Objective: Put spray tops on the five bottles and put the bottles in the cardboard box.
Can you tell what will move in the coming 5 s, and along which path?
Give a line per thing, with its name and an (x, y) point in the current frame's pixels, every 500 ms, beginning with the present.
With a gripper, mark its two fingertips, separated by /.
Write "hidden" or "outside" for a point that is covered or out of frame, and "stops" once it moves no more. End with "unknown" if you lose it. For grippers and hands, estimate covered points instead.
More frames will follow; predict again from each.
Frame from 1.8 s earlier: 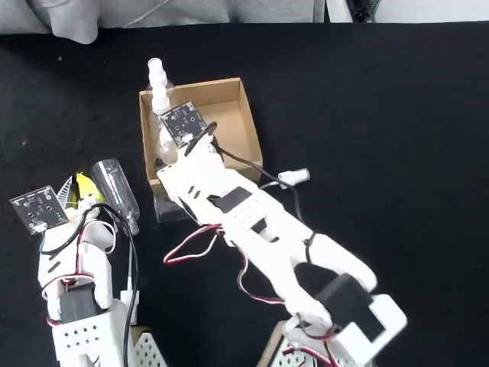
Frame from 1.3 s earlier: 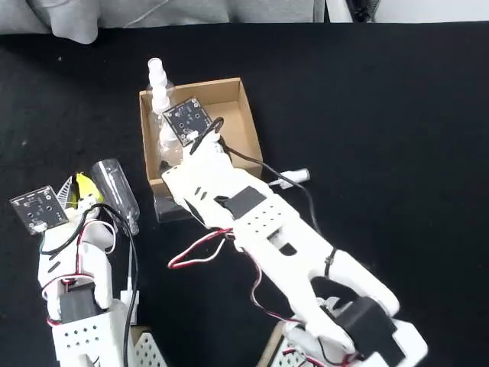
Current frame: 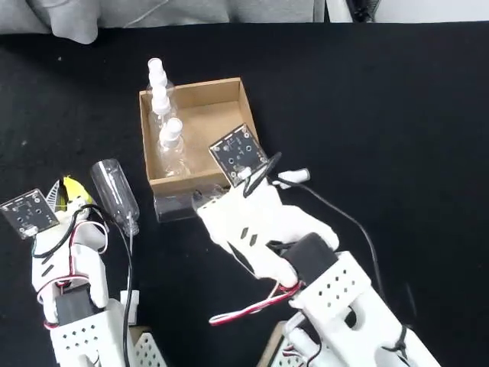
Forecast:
right gripper: (196, 193)/(229, 167) (199, 202)/(233, 175) (200, 212)/(232, 184) (199, 216)/(227, 187) (197, 217)/(219, 187) (192, 212)/(212, 185) (190, 210)/(212, 185) (189, 214)/(208, 188) (188, 218)/(204, 191) (191, 220)/(204, 193) (195, 222)/(204, 194)

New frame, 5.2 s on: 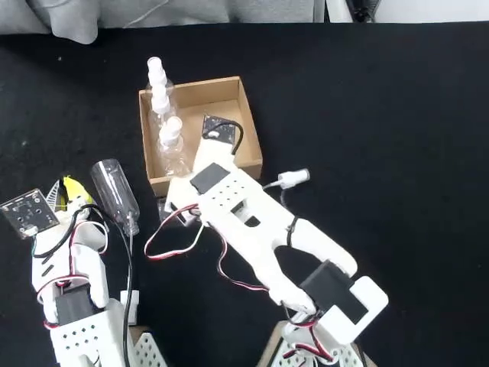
clear plastic bottle: (196, 206) (197, 204) (197, 203) (197, 203) (201, 214) (210, 241) (215, 257) (214, 251) stops
white spray top with tube: (271, 186) (271, 185) (271, 185) (271, 185) (272, 187) (276, 197) (279, 202) (277, 201) (277, 201) (277, 201) (276, 198)
right gripper: (196, 222)/(204, 194) (204, 222)/(211, 194) (208, 209)/(223, 184) (206, 204)/(221, 184) (210, 206)/(220, 190) (215, 227)/(221, 213) (218, 237)/(221, 224) (221, 237)/(222, 224) (222, 236)/(224, 216) (213, 248)/(220, 221) (204, 266)/(214, 231)

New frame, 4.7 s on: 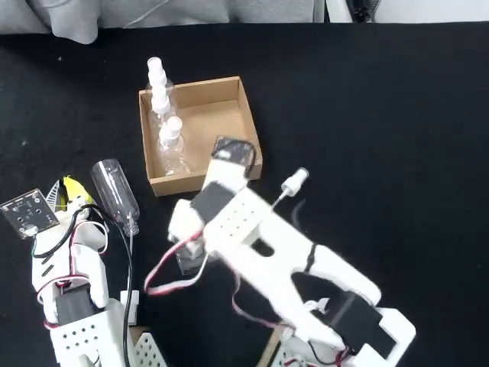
clear plastic bottle: (215, 249) (216, 248) (218, 247) (222, 249) (228, 251) (234, 252) (246, 247) (273, 242) (280, 239) (277, 240) (274, 241)
white spray top with tube: (277, 201) (274, 196) (270, 190) (270, 190) (269, 187) (265, 182) stops
left gripper: (60, 179)/(65, 177) (50, 183)/(56, 180) stops
right gripper: (210, 252)/(219, 222) (203, 270)/(214, 234) (211, 268)/(219, 232) (221, 270)/(222, 238) (227, 271)/(225, 243) (233, 272)/(229, 247) (246, 268)/(241, 245) (273, 252)/(268, 233) (283, 243)/(288, 224) (273, 242)/(292, 222) (261, 243)/(287, 224)

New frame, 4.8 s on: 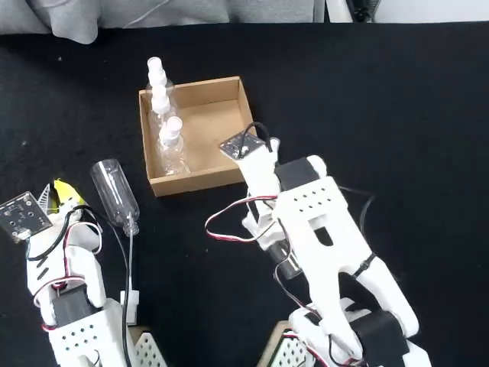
clear plastic bottle: (274, 241) (273, 241) (273, 243) (273, 246) (273, 246) (275, 251) (280, 258) (279, 261) (278, 263) (286, 247) (302, 222)
white spray top with tube: (264, 179) (264, 179) (263, 180) (262, 183) (262, 183) (262, 183) (262, 187) (262, 194) (261, 200) stops
right gripper: (261, 243)/(287, 222) (259, 244)/(286, 226) (258, 245)/(285, 228) (258, 245)/(283, 230) (258, 246)/(283, 231) (261, 253)/(285, 238) (263, 257)/(289, 242) (262, 259)/(288, 242) (260, 260)/(287, 242) (265, 243)/(293, 222) (281, 219)/(314, 205)

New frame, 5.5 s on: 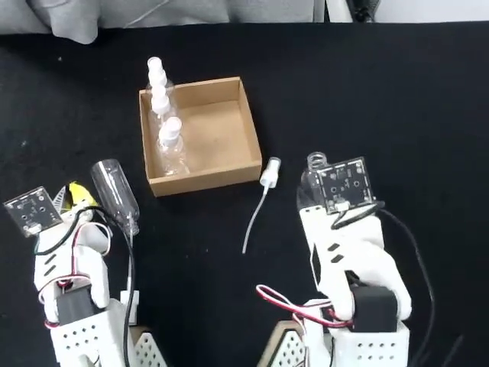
clear plastic bottle: (319, 195) (321, 197) (322, 199) (353, 193) (380, 192) (385, 193) (405, 194) stops
left gripper: (66, 184)/(72, 183) (92, 208)/(101, 206) (92, 203)/(125, 196) (138, 186)/(171, 192) (192, 179)/(224, 190) (243, 173)/(270, 186) (261, 163)/(287, 175) (267, 163)/(294, 178) (270, 161)/(299, 177) (270, 161)/(301, 177) (267, 157)/(299, 171)
right gripper: (300, 194)/(338, 188) (302, 193)/(342, 190) (302, 195)/(343, 191) (332, 182)/(374, 189) (362, 177)/(402, 195) (368, 177)/(407, 196) (390, 177)/(426, 201) stops

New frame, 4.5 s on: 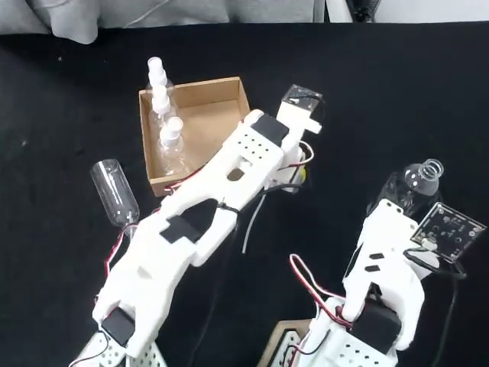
clear plastic bottle: (405, 194) (405, 194) (405, 194) (405, 194) (405, 194) (405, 194) (404, 193) (404, 193) (389, 190) (366, 186) (351, 183)
white spray top with tube: (261, 200) (261, 200) (267, 203) (265, 203) (263, 203) (258, 200) (253, 195) (248, 191) (236, 187) (229, 186) (226, 186)
left gripper: (270, 161)/(301, 177) (267, 157)/(299, 171) (274, 164)/(294, 174) (275, 169)/(291, 178) (276, 175)/(288, 181) (274, 170)/(284, 176) (270, 163)/(280, 169) (266, 156)/(277, 161) (254, 149)/(265, 154) (241, 150)/(253, 155) (235, 152)/(247, 157)
right gripper: (390, 177)/(426, 201) (390, 177)/(426, 201) (390, 177)/(426, 201) (390, 177)/(426, 201) (390, 177)/(426, 201) (390, 176)/(425, 201) (390, 176)/(425, 200) (389, 175)/(424, 200) (374, 173)/(411, 195) (348, 171)/(388, 186) (332, 170)/(373, 180)

